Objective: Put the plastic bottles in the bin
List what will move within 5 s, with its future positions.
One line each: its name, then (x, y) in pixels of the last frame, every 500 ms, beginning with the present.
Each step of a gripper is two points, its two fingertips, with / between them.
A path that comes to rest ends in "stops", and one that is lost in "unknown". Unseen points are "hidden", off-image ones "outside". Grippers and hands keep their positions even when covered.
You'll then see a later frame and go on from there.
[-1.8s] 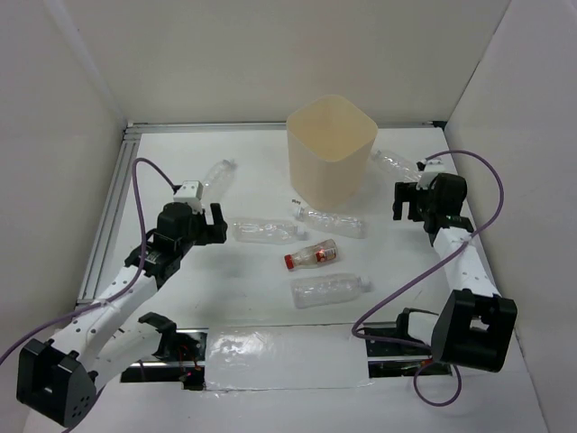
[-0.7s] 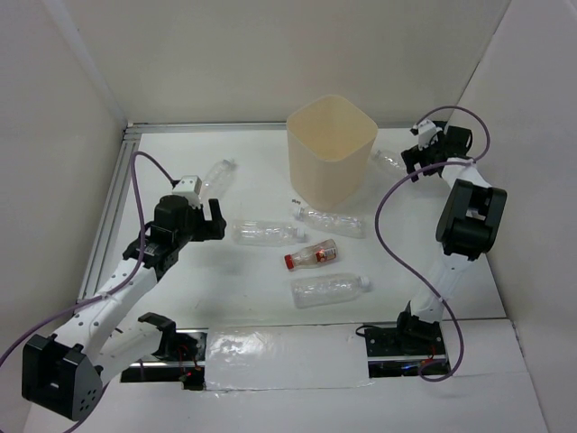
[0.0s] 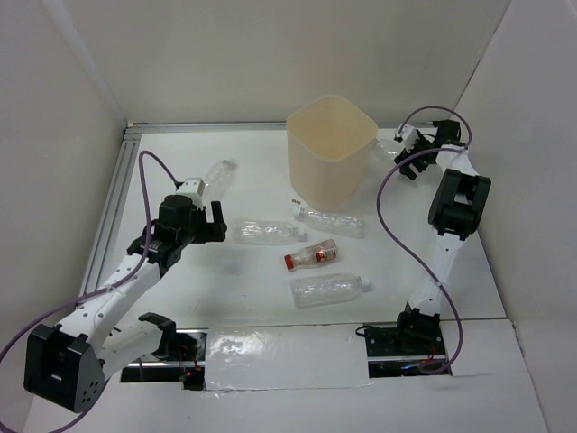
clear plastic bottle: (394, 152) (392, 163) (384, 111) (356, 94) (341, 126) (332, 147) hidden hidden hidden hidden hidden
clear plastic bottle: (216, 181) (216, 181) (216, 181) (216, 181) (216, 181) (216, 181) (212, 177) (221, 137) (288, 91) (331, 117) (332, 136)
robot's left gripper: (196, 226)/(225, 226) (196, 225)/(225, 225) (195, 217)/(223, 219) (185, 209)/(214, 210) (181, 204)/(210, 206) (190, 188)/(217, 192) (197, 189)/(220, 192) (208, 161)/(222, 162) (297, 93)/(309, 99) (324, 94)/(347, 103) (278, 117)/(305, 128)
robot's right gripper: (399, 173)/(411, 156) (400, 188)/(405, 180) (435, 111)/(447, 100) (383, 98)/(386, 82) (369, 112)/(362, 89) (363, 117)/(355, 83) (401, 136)/(420, 102) (391, 145)/(392, 144) (381, 172)/(382, 171) (369, 207)/(384, 186) (353, 235)/(358, 209)

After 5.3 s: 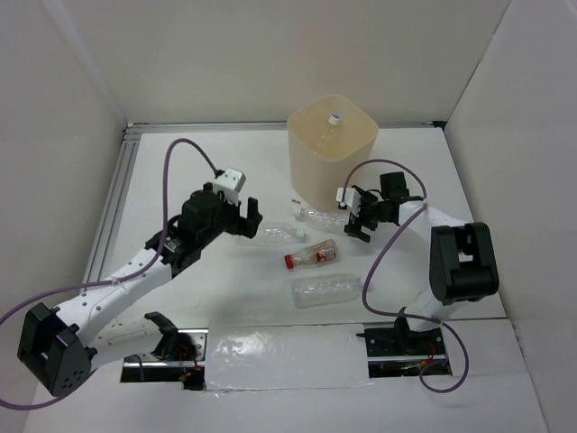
clear plastic bottle: (330, 222) (341, 212) (339, 165) (335, 117) (342, 130) (331, 145) (328, 151) (328, 151) (326, 150) (321, 147) (321, 147)
clear plastic bottle: (268, 233) (268, 233) (268, 233) (268, 233) (268, 233) (270, 227) (291, 178) (324, 113) (340, 116) (327, 124) (327, 124)
large clear plastic bottle: (329, 290) (329, 290) (329, 290) (329, 290) (329, 290) (329, 290) (329, 290) (329, 290) (329, 290) (329, 291) (326, 269)
robot's left gripper: (234, 205)/(261, 216) (240, 218)/(261, 240) (253, 221)/(266, 247) (257, 215)/(269, 241) (259, 214)/(270, 240) (266, 218)/(273, 238) (270, 197)/(277, 210) (321, 101)/(332, 114) (329, 90)/(354, 107) (245, 161)/(275, 180) (242, 228)/(268, 246)
robot's right gripper: (348, 234)/(352, 208) (359, 232)/(360, 217) (375, 186)/(380, 165) (365, 123)/(367, 104) (375, 116)/(374, 86) (383, 123)/(393, 90) (373, 195)/(377, 183) (365, 245)/(365, 241) (359, 274)/(355, 241) (343, 300)/(329, 272) (332, 293)/(327, 278)

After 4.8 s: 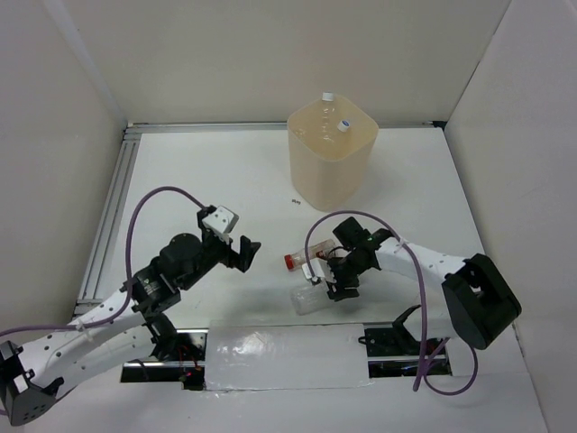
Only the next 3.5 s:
large clear plastic bottle: (327, 293) (324, 234) (325, 118) (337, 137) (341, 141) stops
small bottle with red cap and label: (312, 255) (312, 257) (312, 255) (312, 255) (313, 257) (319, 235) (333, 115) (331, 133)
robot's left gripper: (233, 224)/(260, 242) (255, 233)/(277, 255) (279, 231)/(298, 255) (310, 230)/(325, 257) (320, 249)/(327, 266) (324, 226)/(331, 242) (331, 92)/(345, 104) (327, 88)/(352, 99)
robot's right gripper: (334, 299)/(326, 280) (334, 241)/(330, 221) (328, 131)/(337, 112) (336, 119)/(355, 91) (388, 146)/(411, 124) (393, 171)/(393, 171) (380, 224)/(395, 205) (379, 231)/(396, 211)

